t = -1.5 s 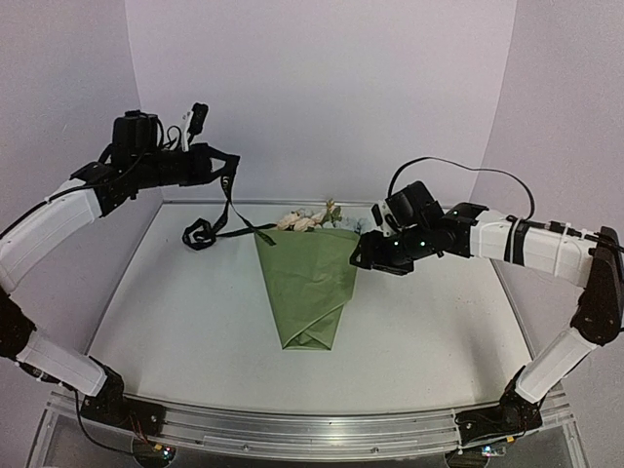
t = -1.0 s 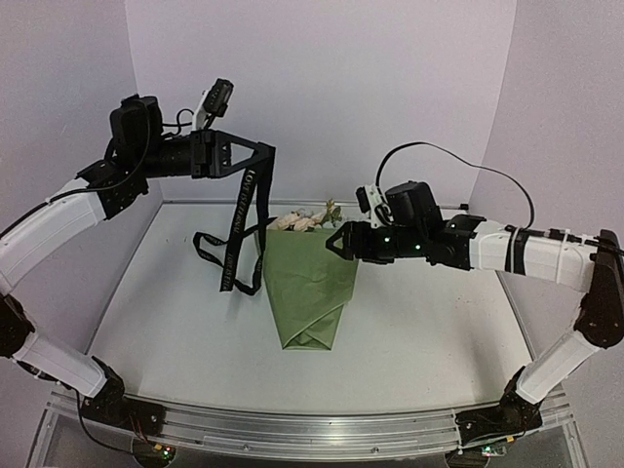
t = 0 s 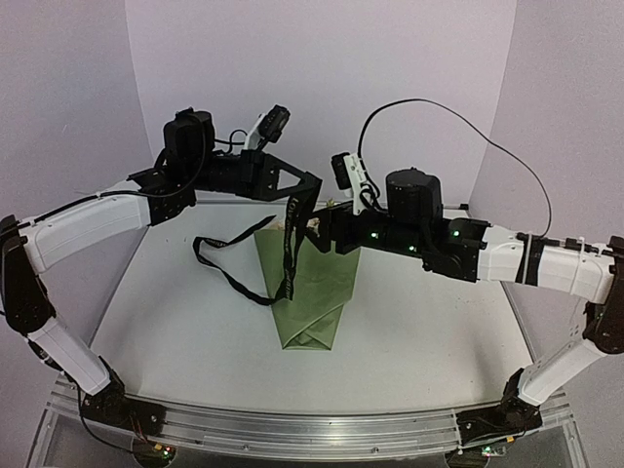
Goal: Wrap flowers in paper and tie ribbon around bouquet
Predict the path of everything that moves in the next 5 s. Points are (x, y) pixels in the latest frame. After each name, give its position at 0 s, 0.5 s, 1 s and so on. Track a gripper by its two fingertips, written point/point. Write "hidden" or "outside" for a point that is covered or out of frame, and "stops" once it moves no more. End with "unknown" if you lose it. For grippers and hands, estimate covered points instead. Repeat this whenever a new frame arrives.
black printed ribbon: (265, 251) (278, 263) (290, 275) (298, 284) (300, 288) (302, 292) (305, 299) (308, 307) (311, 315) (312, 332) (313, 349)
left gripper: (321, 179)/(321, 182) (296, 182)/(287, 191) (272, 185)/(253, 199) (250, 194)/(225, 210) (232, 214)/(208, 225) (214, 234)/(190, 241) (201, 257)/(183, 262) (191, 281)/(180, 285) (181, 305)/(177, 308) (185, 300)/(177, 308) (189, 291)/(178, 306)
right gripper: (304, 217)/(305, 230) (327, 220)/(328, 231) (350, 223)/(350, 232) (366, 227)/(366, 235) (373, 235)/(372, 242) (379, 243)/(378, 250) (397, 256)/(395, 263) (417, 272)/(417, 277) (438, 289)/(439, 292) (441, 305)/(448, 308) (442, 322)/(456, 323)

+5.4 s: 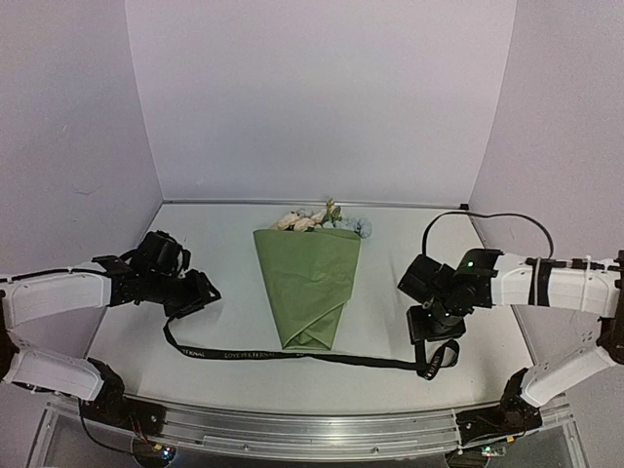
green paper-wrapped bouquet: (309, 272) (309, 272) (309, 271) (310, 270) (311, 269) (311, 276) (311, 290) (311, 303) stops
left gripper: (220, 297)/(204, 308) (252, 299)/(236, 311) (271, 297)/(256, 308) (275, 291)/(263, 299) (280, 284)/(271, 290) (279, 284)/(269, 292) (274, 289)/(262, 300) (268, 293)/(251, 309) (230, 303)/(205, 320) (193, 313)/(159, 332) (178, 319)/(161, 328)
right gripper: (411, 341)/(429, 340) (363, 325)/(387, 331) (337, 312)/(362, 322) (335, 304)/(354, 312) (334, 295)/(346, 301) (335, 300)/(346, 307) (337, 314)/(350, 325) (342, 328)/(357, 342) (384, 338)/(399, 347) (425, 347)/(442, 353) (432, 349)/(448, 355)

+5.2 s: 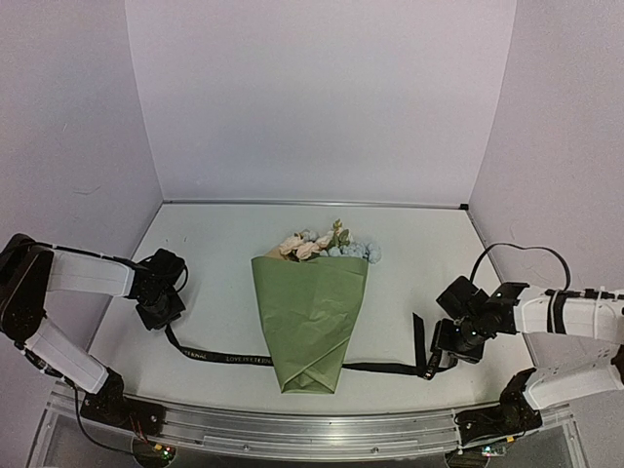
black printed ribbon: (314, 360) (314, 360) (314, 360) (316, 343) (316, 323) (319, 317) (323, 312) (328, 310) (334, 307) (343, 315) (351, 321)
left gripper: (174, 321)/(164, 326) (173, 320)/(169, 322) (175, 318)/(172, 320) (177, 300)/(174, 302) (174, 283)/(171, 284) (177, 282)/(174, 284) (189, 278)/(186, 281) (219, 260)/(216, 265) (249, 242)/(246, 249) (316, 285)/(313, 290) (376, 322)/(371, 325)
right gripper: (432, 350)/(448, 355) (432, 348)/(445, 354) (431, 344)/(436, 350) (438, 294)/(441, 299) (446, 265)/(449, 269) (459, 265)/(461, 269) (467, 263)/(469, 267) (461, 269)/(464, 273) (455, 275)/(459, 279) (447, 276)/(451, 280) (434, 273)/(437, 277)

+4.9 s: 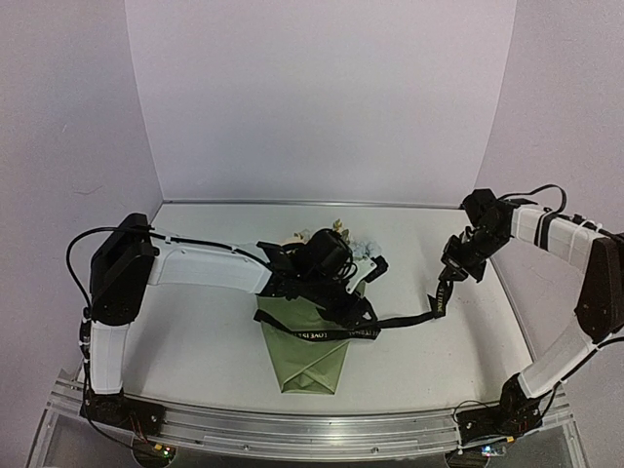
black printed ribbon: (351, 322) (349, 319) (343, 318) (344, 313) (336, 305) (332, 302) (328, 291) (326, 291) (325, 298) (326, 303) (333, 303)
left gripper: (376, 327)/(373, 330) (376, 291)/(356, 297) (375, 289)/(358, 294) (355, 265)/(351, 269) (339, 250)/(336, 254) (332, 246)/(328, 250) (319, 238)/(316, 242) (310, 246)/(307, 249) (304, 263)/(302, 266) (303, 280)/(301, 283) (319, 300)/(317, 303)
right gripper: (441, 276)/(445, 280) (386, 257)/(389, 261) (358, 256)/(362, 260) (365, 257)/(378, 273) (362, 314)/(367, 326) (360, 329)/(363, 337) (371, 310)/(373, 316) (373, 294)/(376, 299) (369, 283)/(372, 287) (365, 272)/(369, 278) (364, 264)/(369, 271)

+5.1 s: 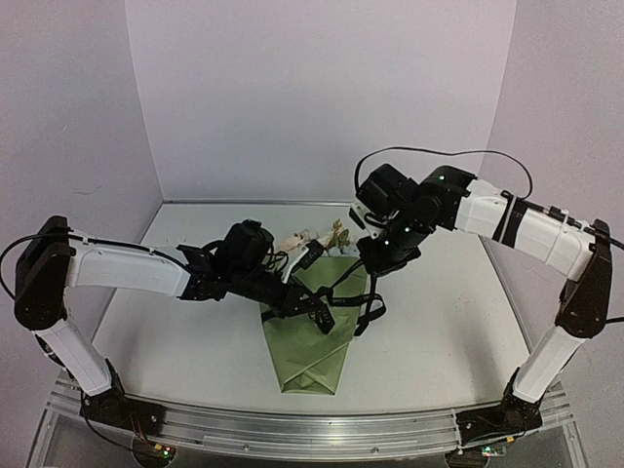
black printed ribbon: (334, 303) (338, 312) (336, 319) (333, 325) (331, 331) (331, 331) (323, 326) (313, 321) (304, 316) (304, 322) (304, 324)
left gripper: (324, 305)/(321, 308) (320, 324)/(317, 327) (324, 308)/(315, 312) (328, 292)/(313, 297) (332, 284)/(315, 289) (332, 312)/(329, 313) (280, 304)/(276, 306) (223, 296)/(220, 298) (167, 288)/(164, 291) (178, 282)/(161, 306) (230, 290)/(218, 323)
right gripper: (364, 262)/(369, 269) (369, 282)/(372, 288) (369, 291)/(373, 297) (370, 300)/(373, 307) (371, 307)/(373, 315) (371, 307)/(373, 315) (373, 307)/(376, 314) (375, 306)/(378, 313) (377, 306)/(380, 312) (376, 312)/(379, 317) (375, 313)/(378, 318)

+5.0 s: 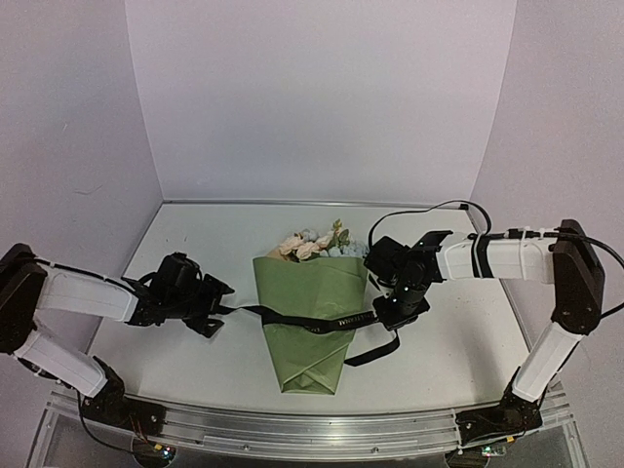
black printed ribbon: (304, 324) (306, 324) (313, 321) (321, 318) (320, 317) (310, 318) (301, 319) (296, 320) stops
left gripper: (234, 291)/(223, 324) (253, 297)/(245, 313) (219, 303)/(213, 313) (173, 309)/(170, 314) (158, 302)/(154, 307) (171, 283)/(160, 293) (184, 264)/(167, 278) (218, 271)/(197, 282) (264, 301)/(242, 305) (270, 319)/(253, 322) (270, 336)/(263, 339)
right gripper: (375, 313)/(378, 318) (376, 312)/(379, 317) (401, 310)/(405, 314) (433, 308)/(437, 311) (443, 308)/(448, 311) (435, 310)/(443, 312) (427, 311)/(437, 313) (411, 310)/(422, 313) (390, 307)/(402, 311) (386, 307)/(399, 311) (385, 311)/(398, 314)

